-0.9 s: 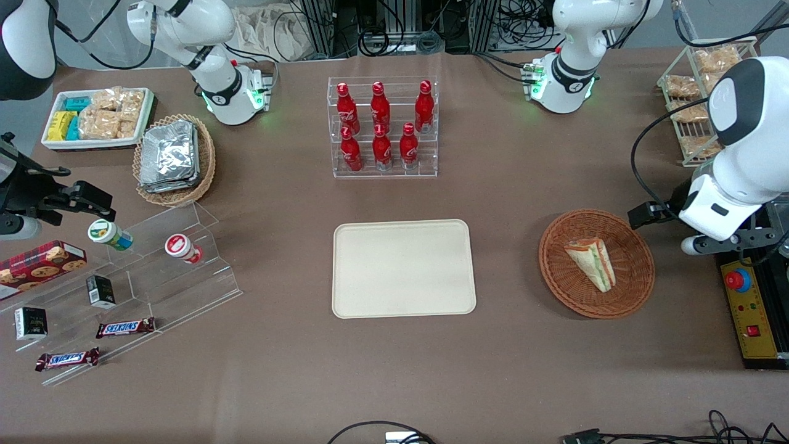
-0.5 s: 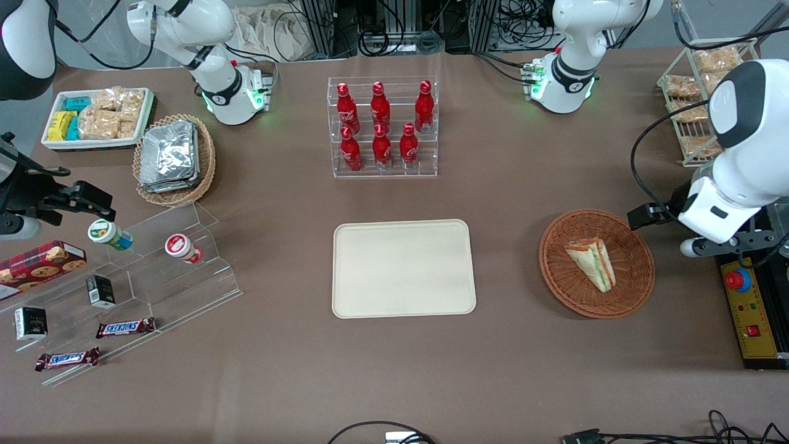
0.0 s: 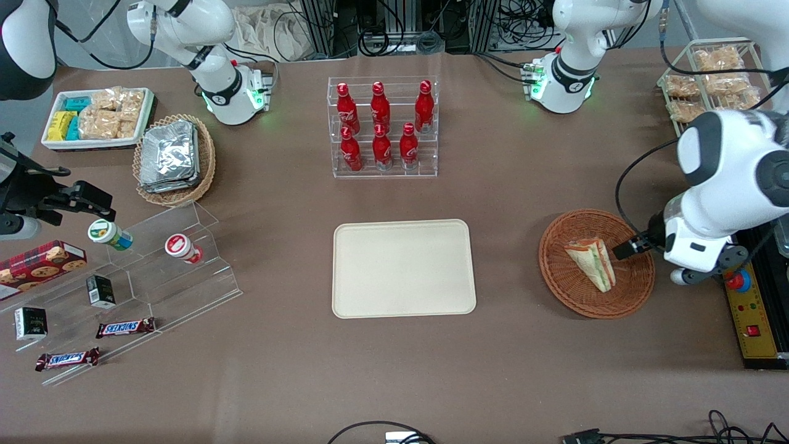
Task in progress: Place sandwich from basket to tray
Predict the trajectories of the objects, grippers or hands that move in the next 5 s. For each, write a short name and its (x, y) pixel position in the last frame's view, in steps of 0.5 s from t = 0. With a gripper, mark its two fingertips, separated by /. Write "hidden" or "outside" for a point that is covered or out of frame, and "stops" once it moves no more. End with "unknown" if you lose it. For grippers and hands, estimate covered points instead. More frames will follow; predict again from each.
triangular sandwich: (593, 263) (593, 263) (595, 263) (603, 265) (575, 263) hidden hidden hidden hidden hidden (451, 264)
gripper: (619, 254)/(653, 237) (592, 264)/(619, 245) (581, 267)/(604, 251) (594, 273)/(603, 266) (593, 259)/(600, 255) (492, 253)/(498, 252) (459, 265)/(464, 265) (443, 258)/(459, 258) (448, 262)/(484, 259) (496, 221)/(534, 215) (576, 211)/(619, 202)

